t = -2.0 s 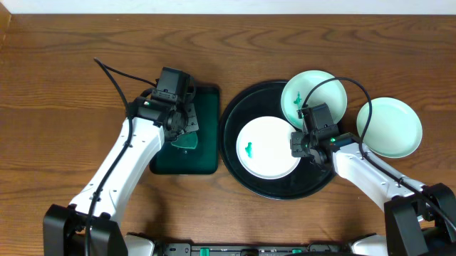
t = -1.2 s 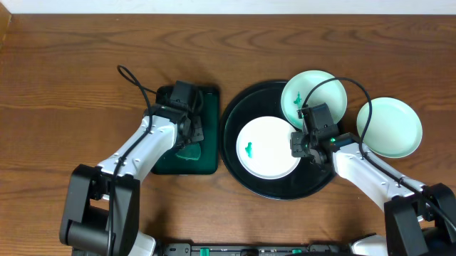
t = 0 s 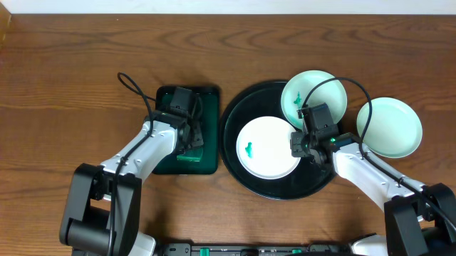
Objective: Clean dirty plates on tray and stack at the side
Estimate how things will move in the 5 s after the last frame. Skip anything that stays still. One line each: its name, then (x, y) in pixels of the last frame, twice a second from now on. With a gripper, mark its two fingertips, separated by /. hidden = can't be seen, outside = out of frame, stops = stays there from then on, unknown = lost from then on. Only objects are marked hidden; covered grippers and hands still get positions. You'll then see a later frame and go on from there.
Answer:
green sponge: (190, 142) (190, 142) (191, 135) (192, 128) (192, 127) (192, 127) (192, 128) (193, 128) (194, 128) (192, 127) (189, 126)
robot's left gripper: (183, 143)/(194, 141) (189, 141)/(190, 141) (187, 125)/(189, 125) (191, 127)/(192, 127) (190, 128)/(192, 128) (190, 128)/(192, 128) (191, 129)/(192, 128) (191, 128)/(192, 128) (191, 128)/(192, 128) (191, 129)/(192, 129) (187, 127)/(189, 127)

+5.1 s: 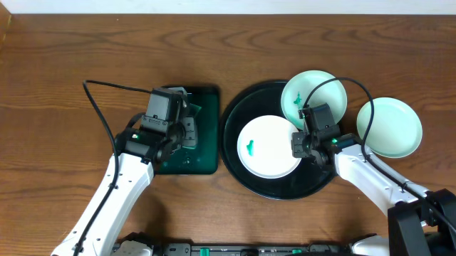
green sponge: (189, 126) (192, 120) (201, 118) (225, 123) (248, 134) (254, 142) (258, 143) (266, 141) (275, 140) (272, 140) (267, 140)
robot's left gripper: (185, 126)/(187, 126) (186, 113)/(188, 113) (203, 115)/(205, 115) (221, 119)/(223, 119) (250, 133)/(252, 133) (251, 142)/(252, 141) (254, 146)/(255, 146) (257, 147)/(258, 147) (282, 149)/(283, 149) (263, 137)/(265, 137) (260, 140)/(262, 141)

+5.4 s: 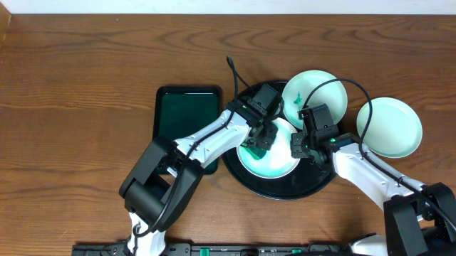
green sponge: (262, 141) (273, 130) (261, 135) (259, 139) (266, 142) (258, 131) (253, 129) (250, 130) (250, 132) (250, 134) (252, 137)
robot's left gripper: (265, 141)/(266, 141) (274, 128)/(275, 129) (258, 134)/(260, 135) (259, 138)/(261, 139) (268, 143)/(269, 144) (261, 129)/(262, 129) (248, 124)/(249, 124) (247, 126)/(249, 126) (247, 127)/(249, 127) (250, 134)/(251, 134) (252, 136)/(253, 136)

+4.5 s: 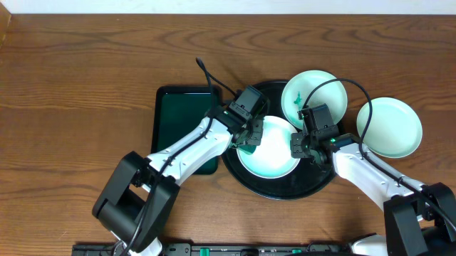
green sponge: (250, 134) (252, 137) (255, 141) (268, 148) (266, 143) (268, 145) (271, 150) (259, 140) (252, 144) (260, 146) (254, 142)
robot's left gripper: (250, 134)/(251, 134) (252, 136)/(253, 136) (254, 142)/(256, 142) (272, 152)/(274, 152) (266, 139)/(267, 139) (258, 152)/(259, 152) (279, 158)/(281, 158) (257, 132)/(258, 132) (254, 147)/(255, 147) (260, 149)/(262, 149) (251, 137)/(253, 137)

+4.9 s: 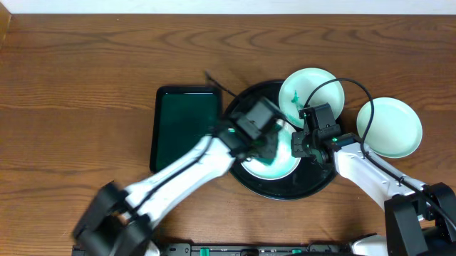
green sponge: (269, 144) (193, 135) (177, 140) stops
robot's left gripper: (266, 143)/(267, 143) (186, 132)/(187, 132) (174, 141)/(176, 141) (168, 140)/(182, 138) (163, 135)/(188, 131) stops

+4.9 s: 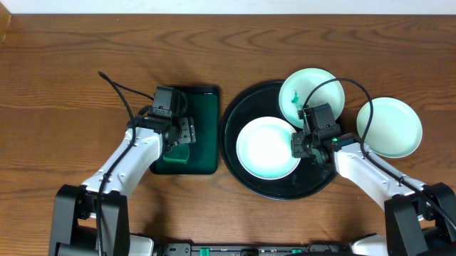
white plate: (269, 148) (269, 148) (269, 148) (269, 148) (269, 148) (269, 148) (267, 148) (267, 139) (267, 131) (264, 121) (261, 114)
robot's left gripper: (163, 135)/(188, 131) (163, 135)/(188, 131) (126, 98)/(154, 88) (72, 97)/(99, 79) stops
robot's right gripper: (298, 142)/(298, 142) (298, 142)/(298, 142) (298, 142)/(298, 142) (292, 143)/(301, 142) (296, 143)/(296, 143) (296, 143)/(296, 143) (296, 143)/(296, 143) (297, 137)/(297, 137) (297, 127)/(297, 127) (294, 115)/(294, 115) (294, 107)/(294, 107)

